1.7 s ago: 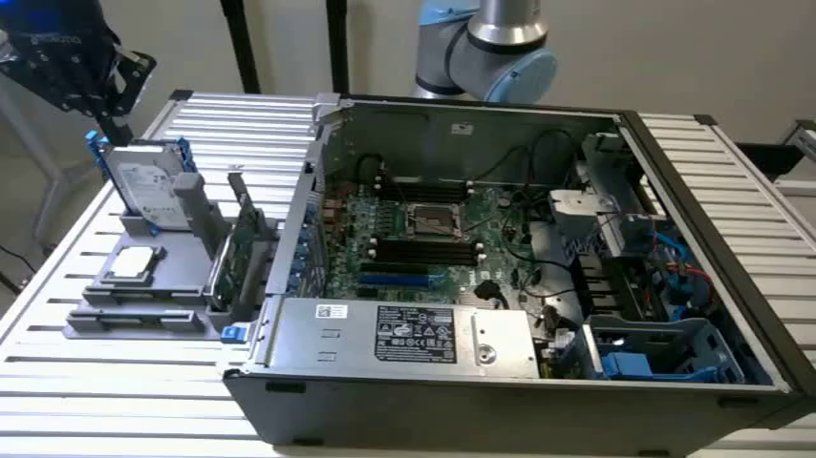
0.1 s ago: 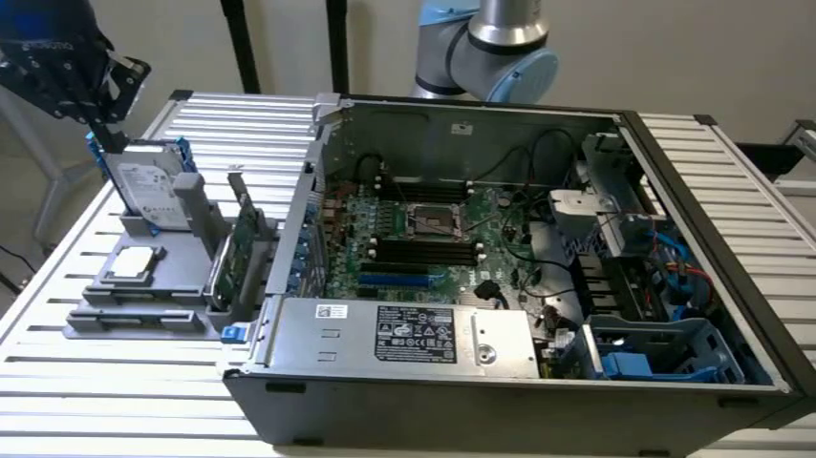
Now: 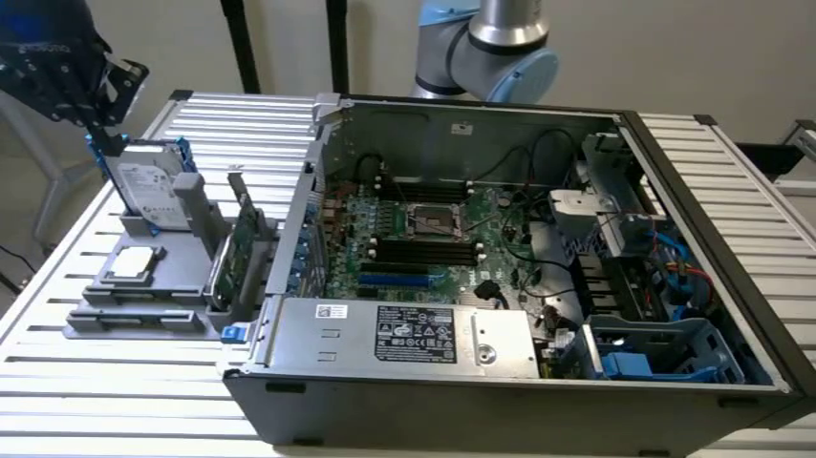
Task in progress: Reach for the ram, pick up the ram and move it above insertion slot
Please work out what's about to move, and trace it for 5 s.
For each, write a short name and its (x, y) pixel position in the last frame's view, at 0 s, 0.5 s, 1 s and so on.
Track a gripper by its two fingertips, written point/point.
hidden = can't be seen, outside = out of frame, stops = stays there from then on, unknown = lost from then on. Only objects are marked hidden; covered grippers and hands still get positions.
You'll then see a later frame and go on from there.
gripper: (120, 149)/(120, 149) (111, 162)/(110, 162) (100, 179)/(100, 179) (92, 200)/(91, 199) (88, 219)/(87, 219) stops

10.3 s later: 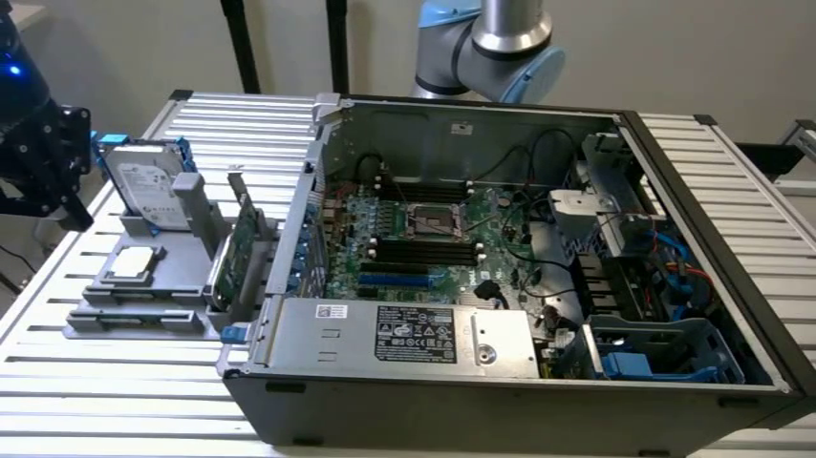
gripper: (82, 227)/(82, 228) (83, 229)/(82, 229) (84, 230)/(84, 231) (83, 231)/(83, 232) (86, 228)/(80, 239) (93, 229)/(81, 250) (98, 235)/(85, 256) (102, 241)/(89, 262) (106, 247)/(93, 268) (110, 253)/(97, 274) (113, 259)/(101, 280)

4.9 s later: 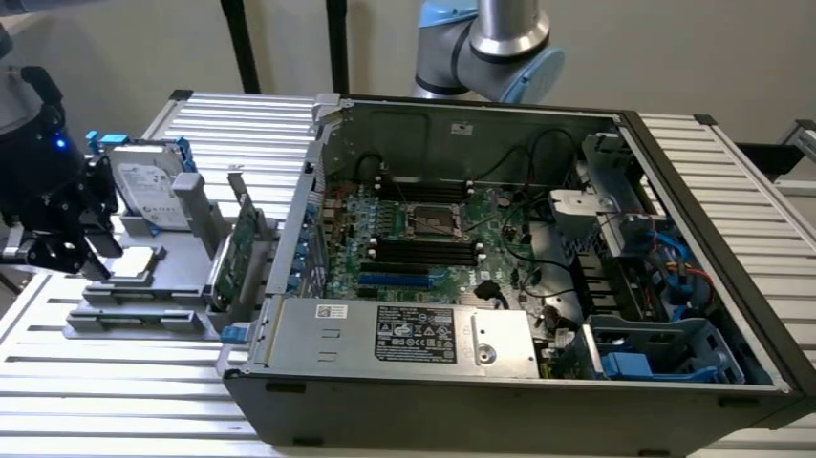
gripper: (112, 258)/(101, 279) (116, 263)/(105, 284) (120, 268)/(109, 289) (123, 274)/(112, 295) (126, 280)/(116, 300) (129, 285)/(119, 306) (132, 291)/(122, 312) (134, 298)/(124, 319) (137, 303)/(128, 324) (141, 307)/(131, 327) (144, 309)/(135, 329)

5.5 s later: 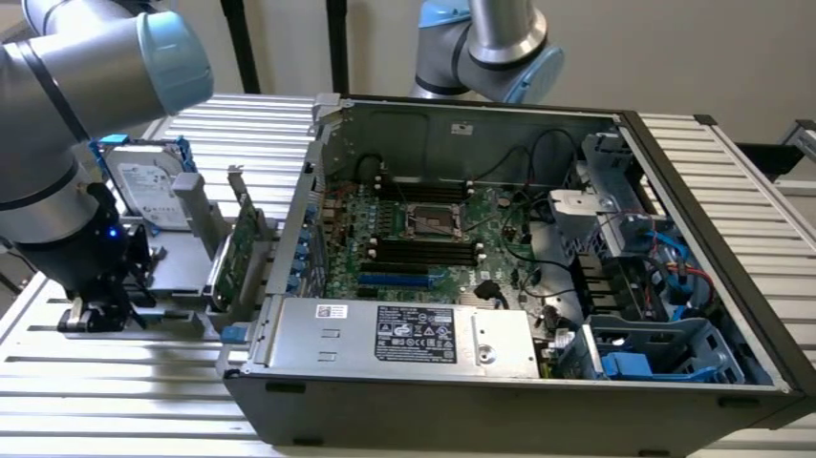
green RAM stick: (133, 318) (133, 318) (133, 318) (133, 318) (133, 318) (132, 317) (131, 316) (125, 305) (118, 295) (111, 284) (105, 274)
gripper: (146, 310)/(137, 331) (146, 310)/(137, 331) (144, 314)/(138, 328) (142, 320)/(141, 322) (142, 320)/(141, 322) (142, 320)/(141, 322) (141, 319)/(140, 321) (136, 313)/(136, 315) (129, 301)/(128, 304) (122, 290)/(121, 292) (116, 277)/(115, 279)

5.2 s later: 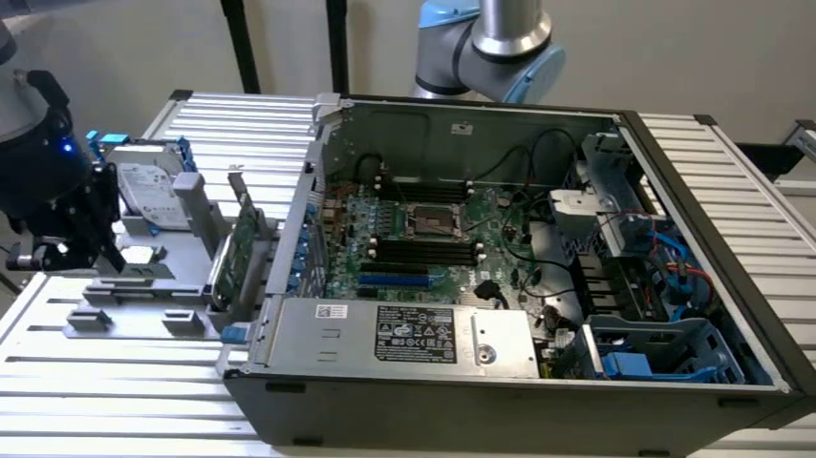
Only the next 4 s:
green RAM stick: (102, 270) (108, 253) (117, 240) (132, 223) (148, 208) (167, 201) (191, 198) (216, 196) (242, 194)
gripper: (115, 272)/(114, 274) (122, 258)/(121, 260) (135, 243)/(134, 246) (149, 227)/(148, 229) (164, 209)/(163, 211) (182, 199)/(181, 201) (203, 194)/(202, 197) (230, 193)/(229, 195) (257, 191)/(257, 194)

